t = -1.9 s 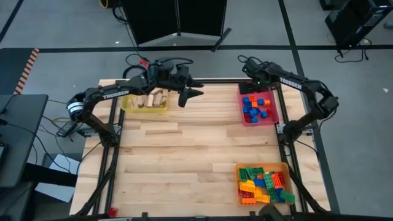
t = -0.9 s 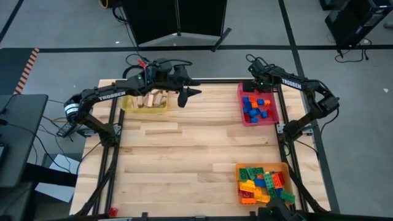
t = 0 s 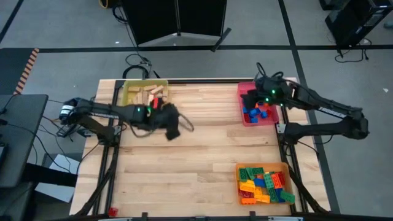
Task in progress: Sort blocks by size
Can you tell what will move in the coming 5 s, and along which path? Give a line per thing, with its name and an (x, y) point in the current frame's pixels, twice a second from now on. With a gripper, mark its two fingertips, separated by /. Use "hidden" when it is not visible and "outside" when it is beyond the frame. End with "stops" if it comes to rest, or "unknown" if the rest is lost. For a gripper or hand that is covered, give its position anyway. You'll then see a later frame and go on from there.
robot's left gripper: (173, 109)/(177, 116) (147, 156)/(152, 162) (125, 186)/(129, 192) (115, 208)/(116, 211) (109, 212)/(109, 213) (112, 216)/(112, 216) (114, 215)/(114, 215) (129, 198)/(129, 199) (122, 205)/(122, 205) (108, 217)/(108, 217) (115, 199)/(115, 199)
robot's right gripper: (240, 95)/(247, 91) (231, 113)/(236, 106) (228, 122)/(232, 115) (226, 123)/(230, 115) (225, 122)/(228, 114) stops

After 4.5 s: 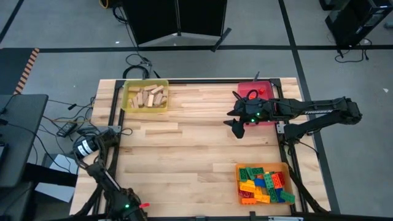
robot's left gripper: (108, 217)/(108, 217) (115, 199)/(115, 199) (140, 175)/(140, 175) (164, 178)/(164, 178) (145, 177)/(146, 179) (144, 160)/(146, 172) (128, 161)/(128, 173) (127, 159)/(125, 171) (124, 163)/(122, 175) (121, 162)/(118, 175) (122, 166)/(118, 178)
robot's right gripper: (224, 123)/(227, 115) (223, 122)/(226, 114) (223, 123)/(226, 115) (223, 124)/(226, 116) (221, 120)/(225, 113) (215, 113)/(220, 109) (201, 116)/(206, 113) (199, 117)/(203, 114) (198, 118)/(203, 116) stops

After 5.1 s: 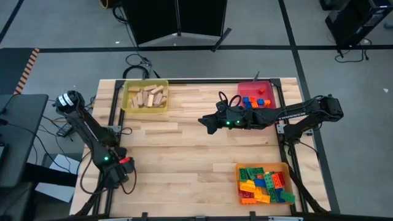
small red block: hidden hidden hidden hidden (204, 119) (231, 102) (238, 95) (245, 89) (242, 83) (237, 79) (235, 81)
robot's left gripper: (121, 165)/(118, 178) (119, 165)/(118, 174) (124, 170)/(124, 176) (160, 152)/(163, 157) (202, 117)/(205, 122) (240, 94)/(242, 99) (245, 86)/(248, 90) (247, 84)/(250, 88) (247, 84)/(246, 86) (242, 76)/(241, 76) (223, 71)/(225, 74)
robot's right gripper: (198, 120)/(203, 117) (198, 120)/(203, 117) (205, 124)/(208, 120) (236, 128)/(238, 122) (248, 127)/(250, 121) (248, 126)/(251, 120) (248, 111)/(252, 107) (251, 107)/(256, 104) (255, 104)/(261, 101) (244, 98)/(249, 90) (239, 93)/(246, 83)

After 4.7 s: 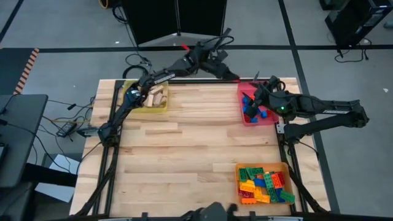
small red block: (236, 79) (233, 82) (230, 86) (227, 89) (229, 88) (230, 87) (230, 87) (230, 88) (244, 81) hidden hidden
robot's left gripper: (240, 78)/(240, 78) (223, 73)/(224, 76) (226, 89)/(228, 92) (228, 90)/(230, 94) (229, 89)/(231, 93) (231, 88)/(233, 91) (231, 88)/(233, 92) (230, 82)/(234, 88) (223, 64)/(227, 69) (212, 47)/(218, 52) (213, 45)/(218, 52)
robot's right gripper: (242, 93)/(249, 84) (231, 93)/(237, 82) (223, 98)/(231, 83) (224, 99)/(229, 88) (225, 97)/(229, 89) (224, 96)/(230, 85) (226, 92)/(230, 86) (226, 91)/(230, 85) (239, 84)/(245, 78) (250, 88)/(256, 86) (248, 98)/(253, 97)

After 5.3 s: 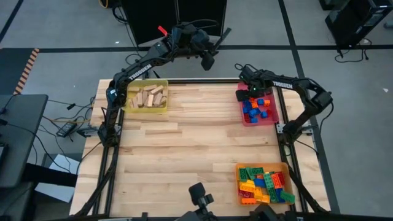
robot's left gripper: (213, 45)/(217, 52) (214, 56)/(216, 65) (208, 83)/(211, 91) (176, 111)/(180, 119) (158, 112)/(161, 120) (151, 115)/(153, 123) (153, 123)/(153, 132) stops
robot's right gripper: (247, 99)/(254, 98) (250, 95)/(258, 93) (258, 100)/(265, 96) (261, 113)/(267, 108) (244, 113)/(248, 107) (235, 121)/(237, 115) (238, 125)/(239, 119) (238, 131)/(237, 123) (241, 134)/(240, 126) (245, 129)/(244, 121) (244, 131)/(243, 122)

